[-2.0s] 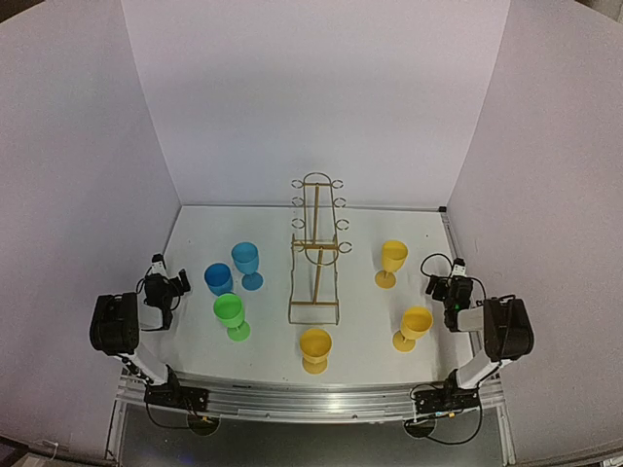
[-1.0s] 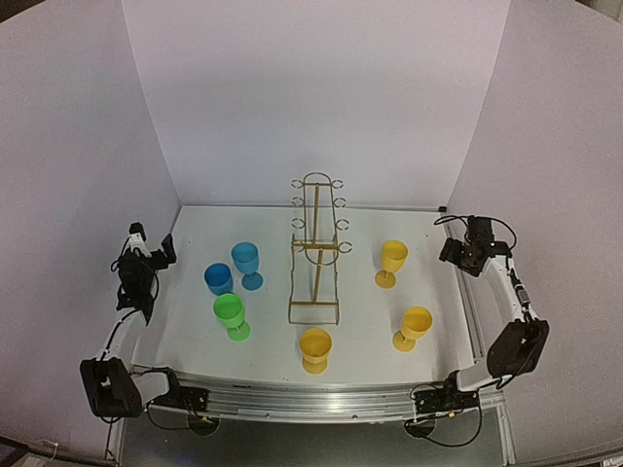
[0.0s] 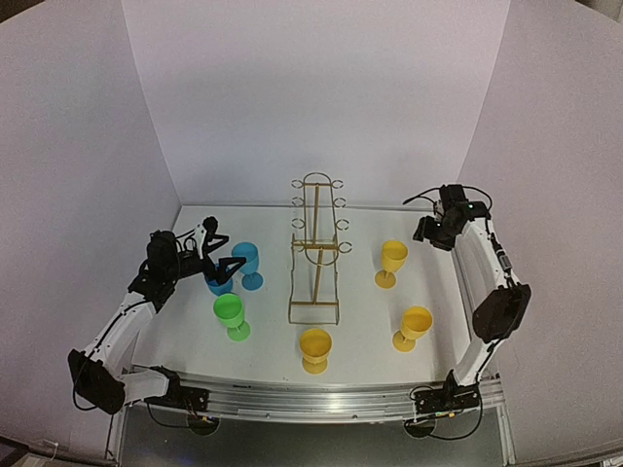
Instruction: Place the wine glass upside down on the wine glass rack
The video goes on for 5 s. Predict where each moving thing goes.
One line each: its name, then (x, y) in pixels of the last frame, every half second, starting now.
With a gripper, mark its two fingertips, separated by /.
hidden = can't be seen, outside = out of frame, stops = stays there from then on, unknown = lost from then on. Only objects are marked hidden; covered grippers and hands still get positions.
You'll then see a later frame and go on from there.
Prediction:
yellow wine glass: (391, 262) (388, 258) (386, 255) (406, 189) (348, 162) (324, 165) (310, 170) (308, 178) (312, 200) (306, 215) (305, 222)
left gripper: (229, 237)/(246, 259) (234, 243)/(247, 271) (239, 249)/(248, 282) (235, 227)/(248, 259) (250, 178)/(258, 208) (256, 162)/(272, 186) (253, 154)/(266, 170) (256, 158)/(260, 161) (267, 173)/(269, 177) (274, 192)/(275, 196) (282, 202)/(283, 205)
right gripper: (414, 239)/(435, 246) (404, 244)/(416, 248) (396, 247)/(400, 250) (424, 191)/(427, 195) (384, 162)/(380, 174) (363, 164)/(358, 178) (348, 168)/(342, 180) (346, 175)/(339, 189) (358, 189)/(344, 209) (364, 178)/(344, 200) (298, 210)/(284, 222)

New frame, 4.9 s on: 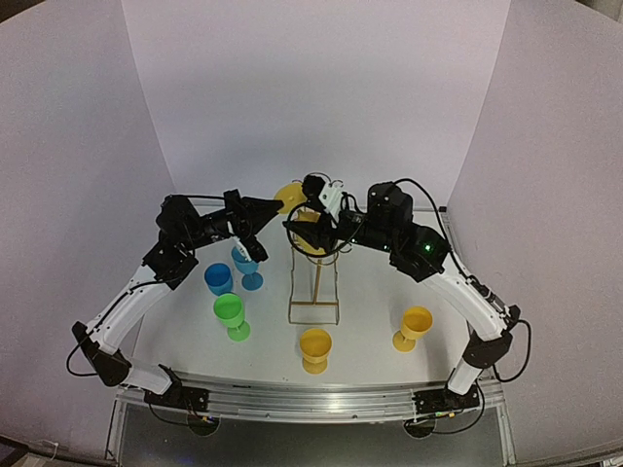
yellow wine glass: (305, 222) (307, 225) (308, 224) (320, 217) (362, 231) (379, 240) (366, 238) (361, 241) (358, 243) (355, 244) (352, 240)
left gripper: (282, 201)/(283, 205) (283, 202)/(284, 206) (284, 202)/(284, 205) (278, 188)/(288, 212) (273, 194)/(285, 225) (270, 212)/(281, 243) (277, 225)/(286, 256) (282, 227)/(290, 258) (284, 226)/(293, 257) (287, 224)/(296, 254) (289, 222)/(297, 252)
right gripper: (298, 210)/(283, 223) (295, 211)/(290, 216) (297, 209)/(293, 213) (312, 205)/(308, 208) (354, 215)/(351, 218) (372, 222)/(368, 225) (359, 221)/(355, 224) (354, 224)/(350, 227) (351, 227)/(347, 230) stops

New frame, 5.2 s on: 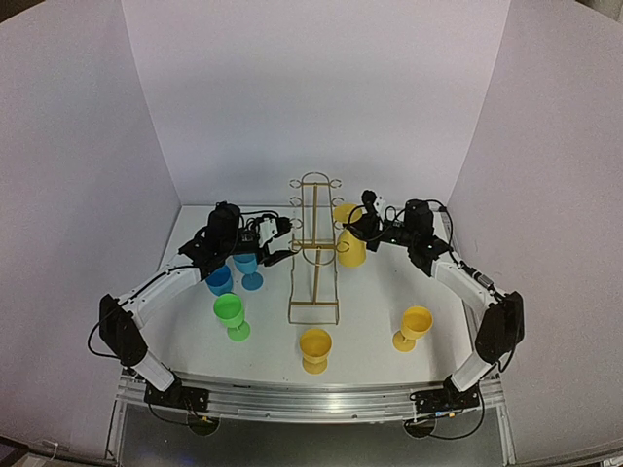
yellow wine glass: (350, 237) (346, 239) (341, 241) stops
yellow wine glass: (414, 327) (414, 327) (414, 327) (414, 327) (414, 327) (414, 327) (414, 327) (415, 315) (422, 269) (396, 209) (357, 162)
left gripper: (290, 221)/(298, 251) (292, 220)/(298, 250) (294, 220)/(299, 250) (295, 219)/(300, 249) (289, 218)/(295, 249) (280, 224)/(288, 255) (276, 229)/(284, 260) (274, 228)/(283, 259) (272, 224)/(282, 254) (269, 195)/(280, 224) (284, 172)/(300, 202)
right gripper: (347, 223)/(343, 226) (346, 225)/(341, 230) (346, 227)/(338, 235) (347, 229)/(337, 240) (366, 240)/(360, 250) (397, 272)/(394, 284) (417, 303)/(417, 315) (425, 309)/(427, 316) (436, 272)/(435, 278) (422, 214)/(417, 224) (388, 168)/(381, 179)

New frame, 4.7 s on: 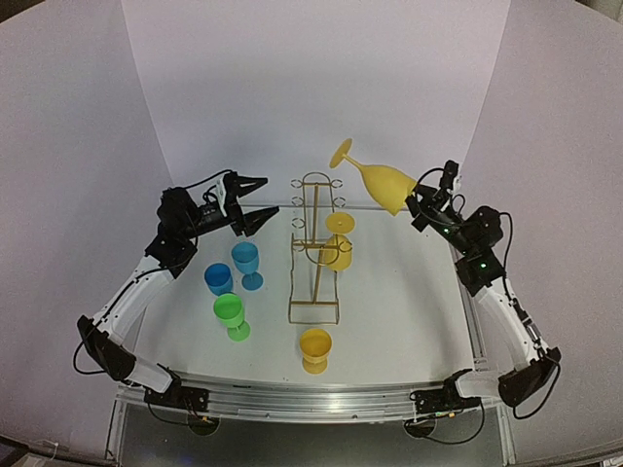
yellow wine glass: (381, 182) (341, 149) (321, 130) (312, 121) (311, 127) (314, 138) (326, 163) (330, 170) (329, 166) (345, 160) (361, 154)
left gripper: (268, 180)/(279, 208) (295, 167)/(313, 198) (299, 154)/(319, 179) (289, 143)/(309, 159) (285, 140)/(295, 151) (286, 147)/(289, 152) (299, 172)/(301, 177) (306, 179)/(307, 183) (307, 177)/(308, 181) (300, 179)/(310, 187) (294, 180)/(312, 193)
right gripper: (413, 187)/(406, 198) (371, 155)/(365, 166) (350, 140)/(344, 152) (339, 136)/(333, 149) (333, 154)/(310, 167) (336, 171)/(298, 190) (374, 157)/(348, 177) (339, 167)/(313, 182) (336, 165)/(311, 174) (349, 163)/(324, 170) (361, 160)/(337, 165)

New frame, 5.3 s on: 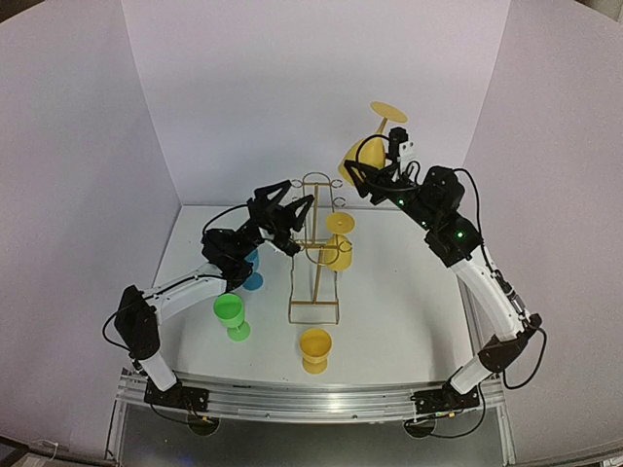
yellow wine glass: (369, 151) (386, 168) (370, 192) (359, 205) (354, 207) (350, 208) (350, 211) (348, 212) (346, 214) (346, 215) (342, 217)
left gripper: (290, 181)/(313, 197) (266, 167)/(288, 189) (264, 194)/(281, 217) (266, 207)/(281, 230) (271, 208)/(286, 231) (275, 208)/(289, 232) (277, 207)/(290, 230) (282, 203)/(293, 227) stops
right gripper: (368, 159)/(345, 162) (390, 175)/(369, 183) (375, 199)/(359, 212) (366, 211)/(353, 227) (360, 213)/(350, 229) (357, 214)/(348, 230) (357, 217)/(347, 233) (355, 218)/(345, 234) (353, 219)/(343, 235) (351, 217)/(341, 236) (349, 210)/(341, 237)

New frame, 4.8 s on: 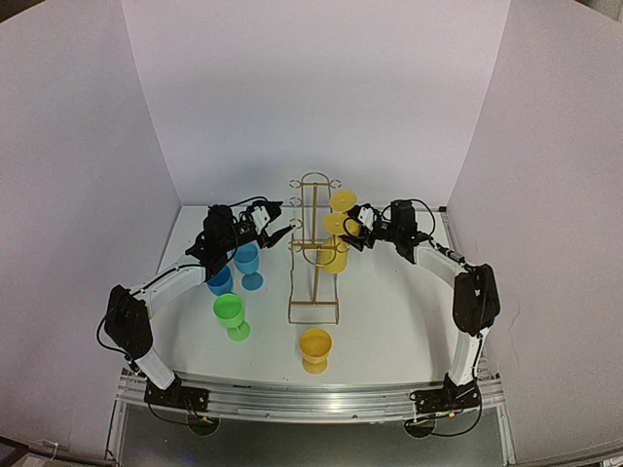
yellow wine glass: (314, 349) (314, 349) (314, 349) (314, 349) (314, 349) (314, 349) (314, 349) (314, 349) (315, 344) (297, 319) (285, 248)
left gripper: (283, 202)/(295, 226) (283, 202)/(295, 225) (281, 203)/(293, 226) (277, 203)/(289, 227) (266, 208)/(280, 234) (256, 226)/(269, 249) (250, 238)/(264, 260) (250, 239)/(264, 261) (249, 238)/(263, 259) (230, 217)/(251, 232) (196, 185)/(223, 191)
right gripper: (349, 210)/(341, 237) (349, 209)/(341, 237) (353, 206)/(344, 233) (361, 200)/(351, 223) (373, 196)/(353, 213) (380, 241)/(370, 254) (362, 305)/(359, 317) (328, 334)/(332, 342) (318, 337)/(323, 344) (311, 304)/(310, 308) (311, 233)/(309, 242)

